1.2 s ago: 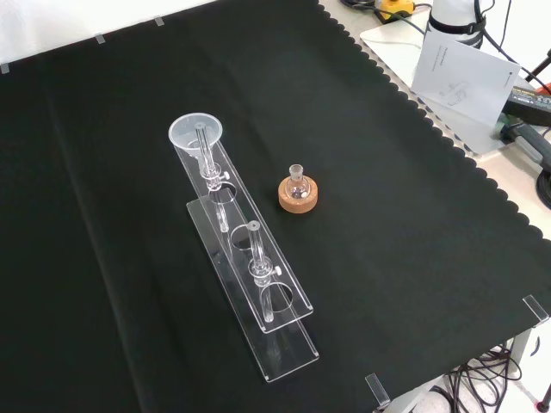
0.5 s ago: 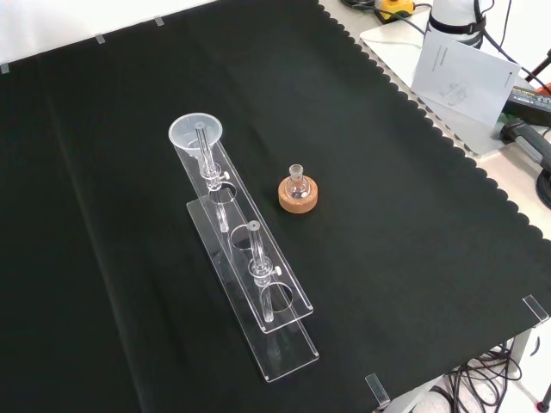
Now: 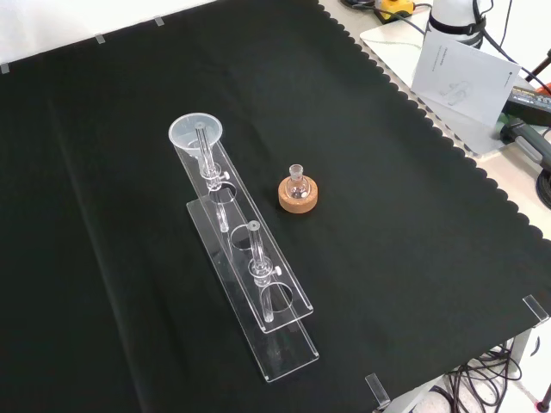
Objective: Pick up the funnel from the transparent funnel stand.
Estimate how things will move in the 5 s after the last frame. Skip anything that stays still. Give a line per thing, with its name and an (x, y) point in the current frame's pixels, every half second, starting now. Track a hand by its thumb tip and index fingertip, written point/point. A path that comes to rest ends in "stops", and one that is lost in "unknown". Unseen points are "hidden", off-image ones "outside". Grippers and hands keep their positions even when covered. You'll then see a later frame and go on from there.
translucent plastic funnel: (195, 136) (195, 136) (195, 136) (195, 136) (195, 136) (195, 136) (195, 136) (195, 136) (195, 136) (196, 125) (198, 106)
white robot hand: outside outside (225, 23)/(158, 6) (219, 54)/(144, 40) (215, 91)/(132, 83) (226, 120)/(140, 120) (235, 134)/(147, 139) (234, 139)/(148, 146) (232, 143)/(149, 152) (230, 134)/(153, 138) (228, 120)/(155, 114)

